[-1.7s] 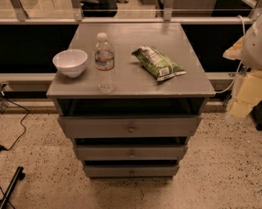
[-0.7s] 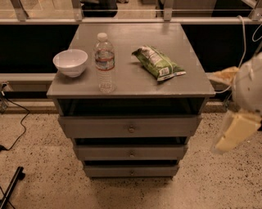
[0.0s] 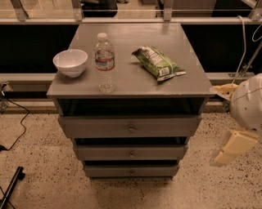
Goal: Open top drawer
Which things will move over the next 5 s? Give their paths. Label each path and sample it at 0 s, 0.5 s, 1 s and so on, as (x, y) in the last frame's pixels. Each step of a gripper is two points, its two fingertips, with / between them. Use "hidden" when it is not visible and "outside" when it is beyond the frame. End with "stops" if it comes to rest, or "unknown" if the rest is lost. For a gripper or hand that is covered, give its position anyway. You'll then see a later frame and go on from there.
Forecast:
robot gripper: (210, 89)/(213, 164) (198, 108)/(203, 181) (192, 113)/(199, 184) (186, 113)/(195, 181) (173, 116)/(184, 176) (168, 113)/(178, 168) (163, 111)/(172, 161) (158, 108)/(166, 153) (156, 104)/(161, 148) (154, 110)/(156, 139) (154, 114)/(154, 139)

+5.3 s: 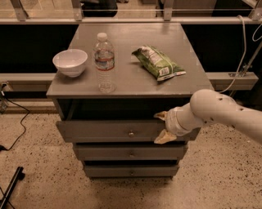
grey top drawer: (130, 119) (130, 126) (131, 129) (131, 129) (131, 129) (131, 129) (131, 129) (131, 129) (131, 129) (131, 131) (131, 134)
robot gripper: (154, 116)/(154, 142) (156, 133)/(158, 157) (158, 138)/(161, 163) (161, 136)/(164, 165) (156, 129)/(160, 157) (150, 121)/(152, 140) (146, 121)/(147, 125) (142, 123)/(143, 127) (140, 127)/(140, 131) (140, 131)/(141, 135) (142, 136)/(142, 141)

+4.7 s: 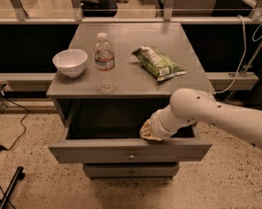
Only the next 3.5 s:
grey top drawer: (131, 132) (131, 136) (131, 140) (131, 140) (131, 141) stops
robot gripper: (140, 132)/(141, 136) (142, 138)/(143, 143) (145, 144)/(146, 149) (146, 147)/(147, 151) (145, 150)/(146, 155) (142, 148)/(143, 153) (147, 143)/(148, 147) (152, 140)/(153, 143)

